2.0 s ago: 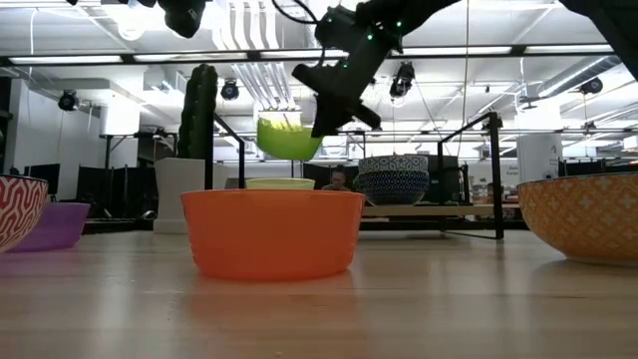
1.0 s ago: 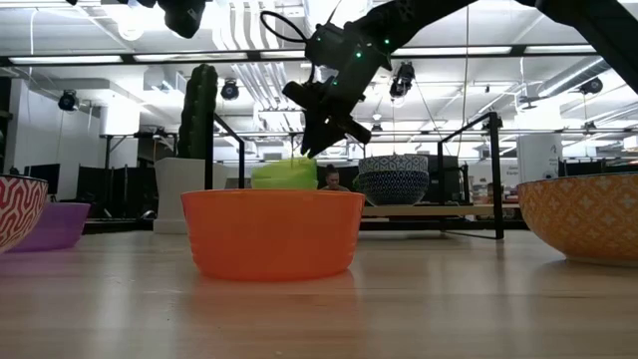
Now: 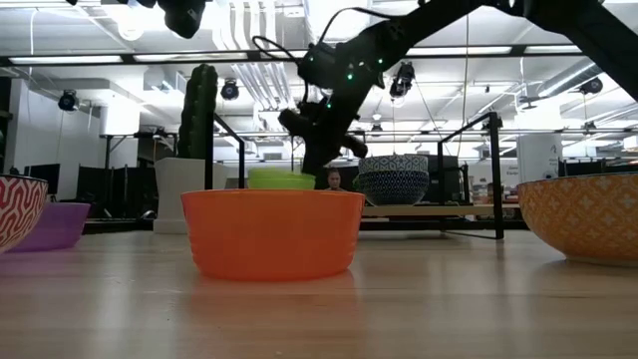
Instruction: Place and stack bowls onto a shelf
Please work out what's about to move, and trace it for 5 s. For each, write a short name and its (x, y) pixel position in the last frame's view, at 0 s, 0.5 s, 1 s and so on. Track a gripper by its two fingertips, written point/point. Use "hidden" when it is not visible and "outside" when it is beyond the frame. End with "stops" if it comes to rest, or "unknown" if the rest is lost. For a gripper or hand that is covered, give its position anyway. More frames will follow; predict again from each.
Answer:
orange patterned ceramic bowl: (601, 216) (601, 216) (601, 216) (601, 216) (601, 216) (601, 216) (601, 216) (601, 216) (596, 215) (582, 211) (485, 111)
robot's left gripper: outside outside (215, 4)/outside (216, 13)/(210, 3) stops
robot's right gripper: (308, 171)/(308, 171) (305, 149)/(305, 149) (294, 98)/(294, 98) (387, 95)/(398, 102) (469, 86)/(501, 96) (528, 171)/(556, 166) (549, 211)/(569, 201) (547, 211)/(568, 202) (554, 219)/(572, 209) (560, 213)/(561, 213) (458, 102)/(458, 102)

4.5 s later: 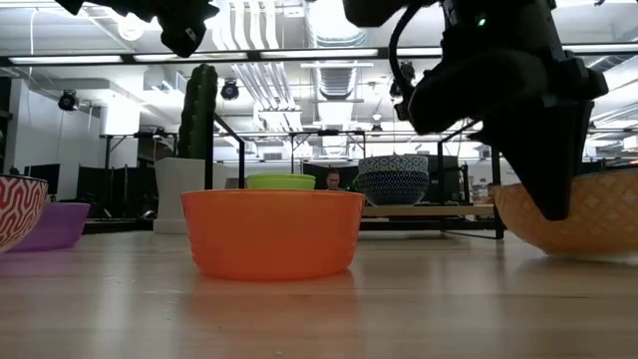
orange patterned ceramic bowl: (582, 211) (485, 111) (384, 113) (389, 127) (394, 140) (398, 152) stops
robot's right gripper: (560, 213)/(561, 213) (458, 102)/(458, 102) (372, 105)/(372, 105) (376, 127)/(376, 127) (391, 146)/(391, 146) (391, 149)/(391, 149) (388, 147)/(392, 147) (351, 98)/(355, 99) (346, 129)/(346, 129) (351, 147)/(351, 147) (372, 121)/(372, 121)

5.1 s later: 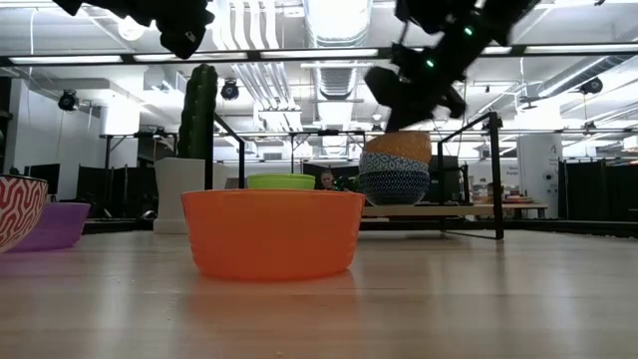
robot's left gripper: (213, 20)/(206, 11) (213, 18)/(206, 9) (214, 18)/(207, 9) (230, 25)/(224, 16) (322, 58)/(321, 52) (364, 130)/(365, 130) (370, 142)/(370, 142) (367, 143)/(367, 143) (368, 158)/(368, 158) (365, 141)/(365, 141) (346, 65)/(346, 65)
robot's right gripper: (386, 130)/(386, 130) (393, 134)/(393, 134) (392, 138)/(392, 138) (391, 95)/(391, 95) (398, 64)/(398, 64) (413, 55)/(413, 55) (417, 56)/(417, 56) (417, 56)/(417, 56) (417, 56)/(417, 56) (417, 65)/(417, 65) (405, 106)/(405, 106)

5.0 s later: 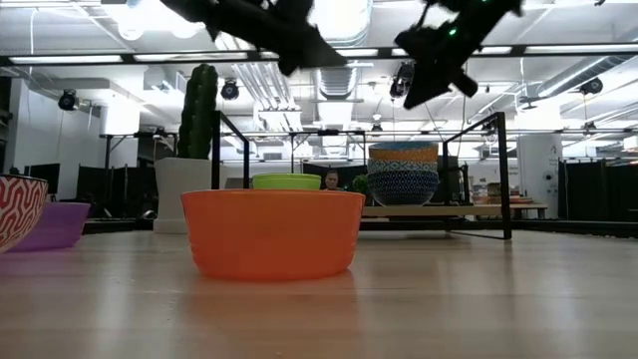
purple plastic bowl: (38, 226) (38, 226) (38, 226) (38, 226) (38, 226) (38, 226) (38, 226) (38, 226) (38, 226) (70, 188) (152, 93)
robot's left gripper: (346, 65)/(346, 65) (300, 31)/(300, 31) (288, 24)/(288, 24) (290, 27)/(290, 27) (290, 27)/(290, 27) (271, 37)/(271, 37) (134, 64)/(134, 64) (49, 170)/(50, 169) (58, 211)/(65, 209) (63, 235)/(64, 236) (92, 121)/(92, 121)
robot's right gripper: (405, 106)/(405, 106) (410, 132)/(410, 132) (409, 129)/(409, 129) (407, 137)/(407, 137) (406, 141)/(406, 141) (393, 78)/(393, 78) (368, 16)/(368, 16) (365, 11)/(365, 11) (365, 9)/(365, 9) (364, 8)/(364, 8) (368, 20)/(368, 21)

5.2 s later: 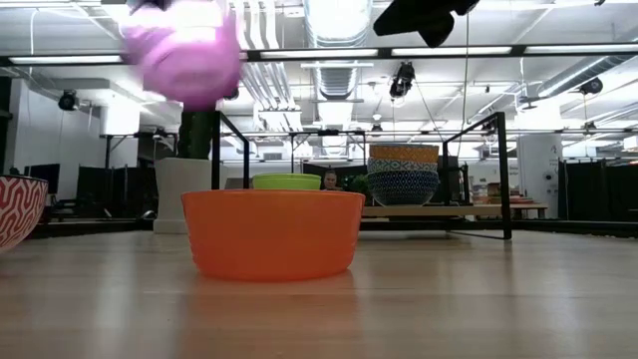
purple plastic bowl: (184, 55) (277, 68) (279, 102) (281, 135) (284, 165) (287, 178) (287, 183) stops
orange plastic bowl: (273, 233) (273, 233) (273, 233) (273, 233) (273, 233) (273, 233) (273, 233) (273, 233) (273, 233) (283, 233) (295, 233)
robot's left gripper: (157, 23)/(157, 23) (268, 52)/(268, 52) (286, 117)/(286, 117) (286, 153)/(286, 153) (289, 155)/(289, 155) (288, 151)/(289, 153) (270, 71)/(270, 68) (222, 14)/(213, 6) (202, 12)/(193, 5) (197, 23)/(187, 16) (199, 21)/(189, 14)
robot's right gripper: (374, 25)/(374, 25) (383, 9)/(383, 9) (384, 7)/(384, 7) (384, 8)/(384, 8) (385, 9)/(385, 9) (384, 9)/(384, 9) (377, 47)/(377, 48) (328, 65)/(330, 70) (303, 112)/(311, 126) (308, 224)/(315, 226) (303, 182)/(303, 182)

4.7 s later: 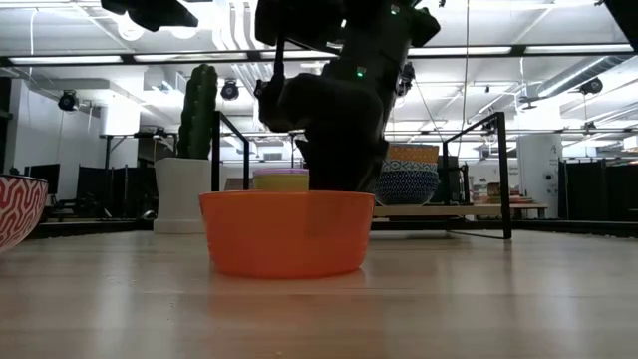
orange plastic bowl: (287, 233) (300, 233) (300, 233) (299, 233) (292, 206) (273, 106) (286, 147) (286, 160) (287, 170) (287, 177) (287, 178)
robot's left gripper: (197, 24)/(187, 17) (201, 22)/(191, 16) (200, 25)/(189, 19) (200, 25)/(189, 19) (200, 25)/(189, 19) (201, 23)/(191, 16) (200, 23)/(190, 17) (200, 23)/(190, 17) (201, 22)/(191, 16) (201, 23)/(191, 16) (189, 63)/(179, 53)
robot's right gripper: (310, 235)/(315, 236) (301, 130)/(301, 130) (287, 116)/(290, 122) (287, 199)/(294, 207) (292, 213)/(292, 213) (296, 118)/(296, 118) (304, 153)/(304, 153) (303, 155)/(306, 157) (298, 136)/(306, 140) (312, 162)/(312, 162) (297, 130)/(297, 130)

